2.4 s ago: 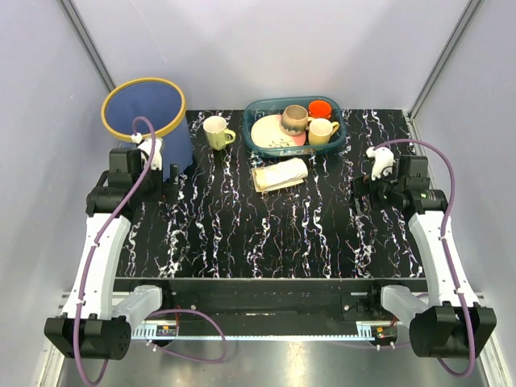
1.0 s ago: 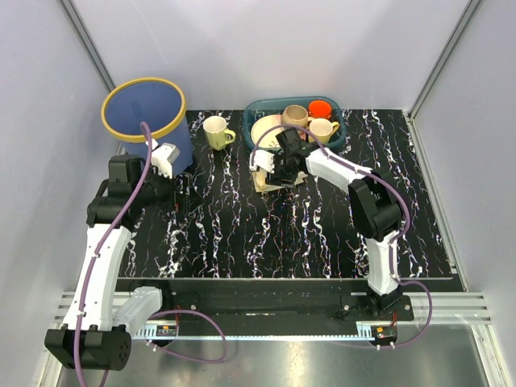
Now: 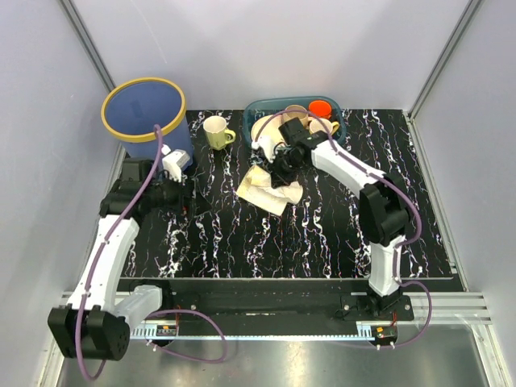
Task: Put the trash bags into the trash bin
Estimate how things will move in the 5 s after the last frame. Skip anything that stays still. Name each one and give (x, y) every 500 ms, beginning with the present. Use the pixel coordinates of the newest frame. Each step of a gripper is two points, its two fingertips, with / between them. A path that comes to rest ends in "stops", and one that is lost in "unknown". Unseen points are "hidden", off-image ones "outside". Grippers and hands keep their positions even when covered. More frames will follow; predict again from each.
cream trash bag roll: (276, 187) (295, 222) (298, 218) (299, 218) (296, 217) (297, 215) (315, 211) (331, 210) (333, 212) (339, 211) (332, 213)
single cream trash bag: (268, 191) (283, 223) (287, 217) (292, 215) (288, 215) (292, 212) (300, 203) (303, 180) (300, 169) (300, 164) (296, 170)
robot's left gripper: (194, 200)/(212, 207) (231, 211)/(247, 213) (254, 227)/(265, 224) (275, 225)/(283, 221) (269, 221)/(269, 221) (279, 207)/(279, 207) (284, 190)/(284, 190) (285, 166)/(285, 166) (287, 142)/(287, 142) (289, 122)/(289, 122) (285, 125)/(285, 125)
robot's right gripper: (275, 186)/(275, 186) (296, 219)/(296, 219) (302, 214)/(302, 214) (303, 214)/(303, 214) (302, 203)/(307, 214) (309, 198)/(321, 213) (323, 200)/(335, 215) (330, 199)/(342, 214) (339, 195)/(352, 209) (340, 197)/(353, 212) (341, 200)/(355, 213)

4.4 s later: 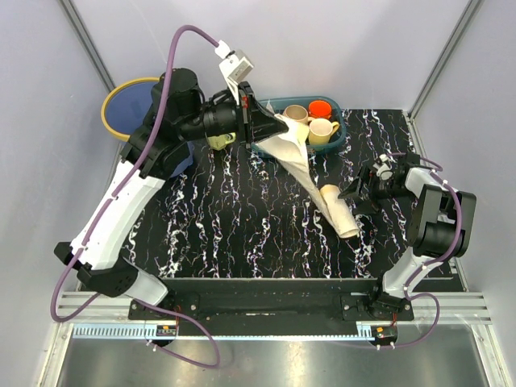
cream trash bag roll: (339, 211) (333, 213) (331, 214) (330, 215) (329, 215) (328, 215) (323, 212) (320, 208) (322, 209) (322, 211) (322, 213)
single cream trash bag: (300, 164) (296, 169) (274, 197) (271, 206) (269, 211) (266, 214) (259, 219) (248, 220) (242, 215) stops
robot's left gripper: (288, 126)/(288, 126) (291, 118)/(291, 118) (249, 149)/(249, 149) (237, 156)/(237, 156) (236, 172)/(236, 172) (236, 174)/(236, 174) (227, 178)/(231, 180) (252, 187)/(257, 217) (287, 221)/(294, 249) (291, 221)/(303, 246) (291, 222)/(299, 237)
robot's right gripper: (340, 197)/(353, 211) (341, 199)/(355, 213) (328, 208)/(346, 216) (319, 219)/(342, 220) (321, 220)/(346, 219) (315, 218)/(339, 217) (323, 218)/(324, 218) (315, 213)/(315, 213) (319, 215)/(319, 215) stops

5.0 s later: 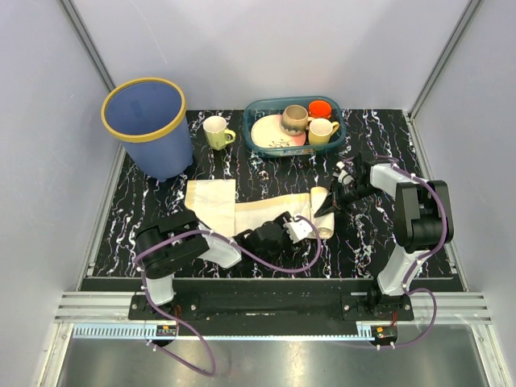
cream trash bag roll: (322, 213) (322, 214) (323, 213) (322, 211) (320, 213) (325, 214) (335, 215) (333, 219) (331, 223) stops
single cream trash bag: (241, 212) (241, 214) (242, 213) (240, 213) (240, 213) (243, 211) (250, 214) stops
robot's left gripper: (290, 222)/(300, 237) (290, 222)/(299, 236) (293, 222)/(293, 222) (292, 222)/(292, 222) (289, 221)/(289, 221) (281, 216)/(281, 216) (279, 220)/(286, 243) (305, 232)/(307, 257) (309, 238)/(310, 241) (307, 231)/(307, 231) (301, 219)/(301, 219)
robot's right gripper: (317, 218)/(318, 218) (316, 218)/(317, 219) (321, 219)/(321, 220) (324, 216)/(324, 216) (324, 220)/(325, 220) (330, 220)/(330, 220) (339, 220)/(340, 220) (335, 227)/(335, 227) stops

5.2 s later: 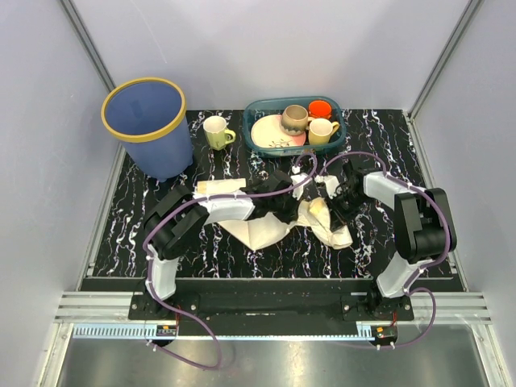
cream trash bag roll: (330, 224) (335, 224) (342, 223) (360, 214) (382, 178) (383, 152) stops
single cream trash bag: (249, 215) (248, 213) (248, 215) (247, 216) (246, 218) (246, 218) (246, 218) (246, 218) (246, 218) (249, 208) (274, 197)
robot's left gripper: (296, 217)/(296, 217) (279, 199)/(279, 199) (264, 203)/(264, 203) (260, 198)/(269, 207) (260, 185)/(275, 205) (241, 184)/(261, 205) (224, 187)/(247, 201) (213, 192)/(236, 200) (210, 191)/(233, 198) (210, 190)/(232, 197) (229, 183)/(245, 196)
robot's right gripper: (335, 230)/(336, 229) (340, 229)/(341, 228) (352, 227)/(352, 226) (369, 221)/(369, 221) (388, 175)/(389, 175) (379, 156)/(397, 148) (359, 139)/(382, 129) (281, 200)/(294, 185) (279, 205)/(286, 198) (282, 182)/(282, 182) (289, 178)/(289, 178)

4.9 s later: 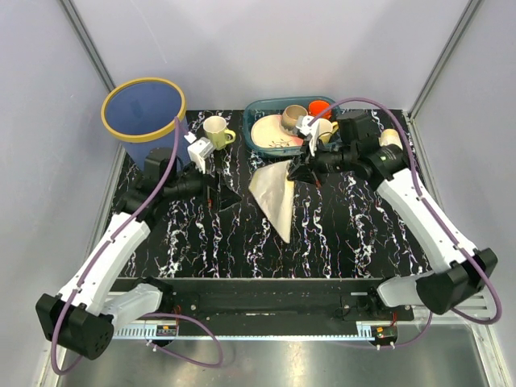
single cream trash bag: (273, 196) (278, 203) (303, 179) hidden (290, 254) stops
robot's left gripper: (225, 186)/(242, 197) (245, 167)/(258, 179) (216, 145)/(233, 152) (204, 160)/(222, 166) (224, 186)/(239, 196) (253, 197)/(264, 207) (254, 195)/(265, 205) (254, 195)/(265, 204) (246, 188)/(258, 196) stops
robot's right gripper: (289, 178)/(289, 178) (282, 167)/(282, 167) (298, 111)/(298, 111) (252, 245)/(252, 244) (305, 258)/(308, 231) (342, 202)/(360, 203) (345, 199)/(361, 200) (343, 204)/(345, 205) (355, 133)/(356, 133) (349, 189)/(360, 190) (345, 200)/(355, 201)

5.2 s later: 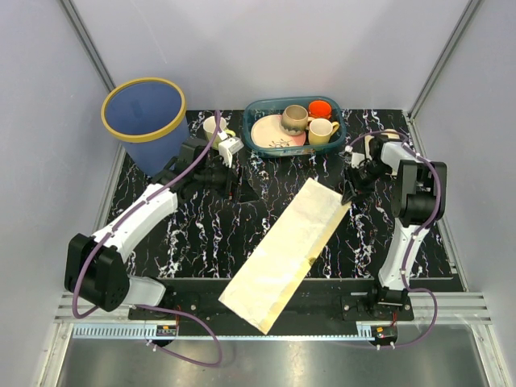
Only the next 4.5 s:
single cream trash bag: (286, 255) (311, 191) (336, 126) (260, 185) (257, 194) (256, 196) (260, 195) stops
robot's left gripper: (246, 189)/(259, 197) (246, 189)/(258, 197) (223, 173)/(238, 179) (222, 180)/(236, 184) (227, 197)/(239, 210) (219, 196)/(234, 200) (221, 212)/(235, 211) (230, 218)/(241, 218) (236, 219)/(242, 238) (254, 225)/(250, 245)
robot's right gripper: (342, 204)/(348, 204) (349, 180)/(349, 180) (299, 186)/(299, 186) (282, 247)/(286, 236) (291, 221)/(303, 213) (265, 223)/(277, 205) (278, 222)/(282, 215) (278, 222)/(286, 213) (295, 214)/(305, 201) (304, 209)/(304, 209)

